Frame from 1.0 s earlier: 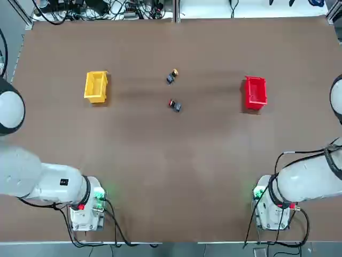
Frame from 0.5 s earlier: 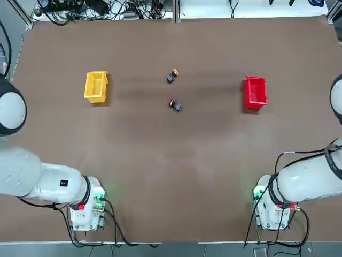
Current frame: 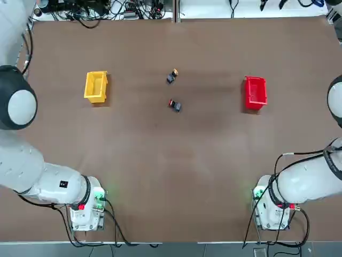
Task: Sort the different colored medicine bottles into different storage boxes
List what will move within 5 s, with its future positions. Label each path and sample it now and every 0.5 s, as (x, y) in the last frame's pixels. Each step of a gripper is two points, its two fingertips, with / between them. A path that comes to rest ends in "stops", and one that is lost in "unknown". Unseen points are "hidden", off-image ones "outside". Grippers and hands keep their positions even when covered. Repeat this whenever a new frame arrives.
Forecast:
small dark bottle with yellow cap: (172, 77) (172, 77) (172, 77) (172, 77) (172, 77) (169, 74) (153, 62) (138, 50) (119, 45) (96, 66) (94, 81)
left gripper: outside (126, 39)/(142, 38) (144, 58)/(158, 58) (156, 71)/(168, 71) (162, 77)/(171, 77) (163, 79)/(171, 78) (149, 66)/(156, 65) (134, 53)/(142, 53) (116, 48)/(123, 47) (93, 68)/(100, 67) (89, 78)/(97, 77)
right gripper: (261, 11)/(280, 9) (228, 38)/(243, 30) (209, 63)/(219, 54) (198, 79)/(206, 71) (190, 91)/(197, 82) (183, 101)/(190, 92) (181, 104)/(187, 95) (179, 108)/(184, 99) (176, 111)/(181, 101) (173, 112)/(177, 102) (172, 114)/(176, 103)

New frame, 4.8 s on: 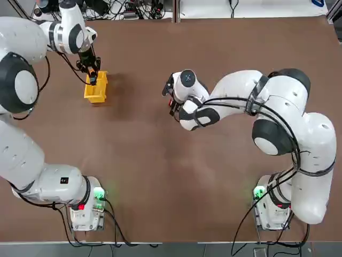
small dark bottle with yellow cap: (92, 76) (97, 88) stops
small dark bottle with red cap: (175, 105) (175, 105) (174, 105) (182, 94) (208, 72) (247, 61) (261, 73) (262, 80) (260, 86) (257, 94) (255, 97)
left gripper: (89, 77)/(96, 76) (88, 80)/(99, 78) (73, 49)/(89, 47) outside outside outside outside outside outside outside outside
right gripper: (173, 113)/(176, 103) (172, 115)/(176, 103) (172, 112)/(175, 103) (180, 99)/(183, 92) (207, 77)/(209, 70) (246, 65)/(249, 60) (259, 77)/(264, 74) (260, 83)/(265, 81) (259, 77)/(267, 75) (257, 65)/(270, 63) (261, 51)/(277, 48)

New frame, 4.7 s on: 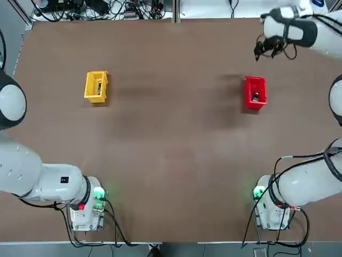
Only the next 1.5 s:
right gripper: (256, 60)/(272, 58) (264, 44)/(281, 42) (271, 27)/(290, 25) (278, 11)/(299, 9)

